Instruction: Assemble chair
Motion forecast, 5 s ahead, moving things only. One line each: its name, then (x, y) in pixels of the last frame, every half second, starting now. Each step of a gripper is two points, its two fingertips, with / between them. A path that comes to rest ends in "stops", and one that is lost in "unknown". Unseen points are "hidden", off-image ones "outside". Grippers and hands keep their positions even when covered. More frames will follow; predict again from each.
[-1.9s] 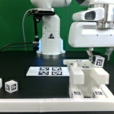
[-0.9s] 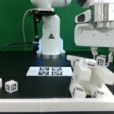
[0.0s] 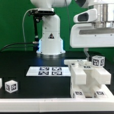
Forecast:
gripper: (92, 61)/(113, 61) (91, 62)/(108, 61) (92, 63)/(103, 61) (95, 62)/(104, 62) (97, 62)/(106, 62) (95, 62)/(107, 63) (90, 61)/(111, 62) (88, 63)/(107, 62) (92, 62)/(103, 62) (94, 62)/(103, 62) (95, 61)/(103, 62)

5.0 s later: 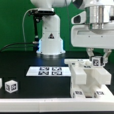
gripper: (95, 61)/(103, 62) (96, 61)/(101, 63) (95, 61)/(104, 64) (90, 60)/(110, 62) (89, 61)/(109, 61) (94, 61)/(104, 61) (95, 61)/(103, 62) (96, 61)/(102, 62) (98, 61)/(100, 63) (99, 61)/(100, 63) (99, 60)/(101, 64)

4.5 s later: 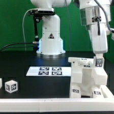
white cube nut with markers: (99, 62) (97, 62) stops
gripper: (99, 61)/(100, 63) (99, 60)/(101, 64) (88, 51)/(94, 54) (86, 50)/(94, 53) (79, 50)/(88, 52) (71, 50)/(82, 52) (47, 53)/(64, 53) (41, 56)/(59, 55) (23, 66)/(43, 64) (19, 70)/(39, 66) (8, 74)/(28, 70)

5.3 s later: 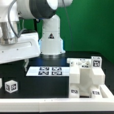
white cube nut with markers: (11, 87) (11, 87) (11, 87) (18, 83) (24, 79) (28, 79) (29, 78) stops
gripper: (1, 77)/(20, 73) (6, 85)/(22, 80) (4, 85)/(18, 81) (8, 84)/(15, 82) (18, 77)/(26, 76) (23, 75)/(30, 75) (25, 76)/(32, 75) (21, 76)/(37, 74) (24, 76)/(41, 73) (23, 76)/(40, 75) (21, 79)/(38, 78)

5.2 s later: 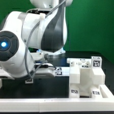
white cube nut with markers: (29, 78) (30, 79) (29, 72) (26, 73) (25, 76) (25, 77) (28, 79) (28, 80) stops
gripper: (22, 79)/(38, 78) (26, 78)/(34, 78) (25, 73)/(32, 72) (22, 74)/(30, 74) (19, 75)/(27, 76) (20, 78)/(28, 78) (23, 79)/(33, 79) (20, 78)/(37, 80) (21, 78)/(39, 77) (22, 77)/(39, 75) (21, 77)/(38, 76)

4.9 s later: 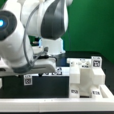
white cube nut with markers: (28, 80) (29, 80) (29, 80) (31, 80) (37, 67) (40, 62) (51, 51) (61, 50) (72, 49) (73, 53) (75, 57)
gripper: (21, 77)/(38, 75) (21, 79)/(38, 78) (23, 78)/(37, 78) (27, 78)/(34, 78) (35, 65)/(42, 65) (37, 63)/(45, 63) (43, 54)/(51, 54) (64, 50)/(73, 50) (67, 53)/(76, 53) (70, 58)/(79, 58) (70, 61)/(78, 61)

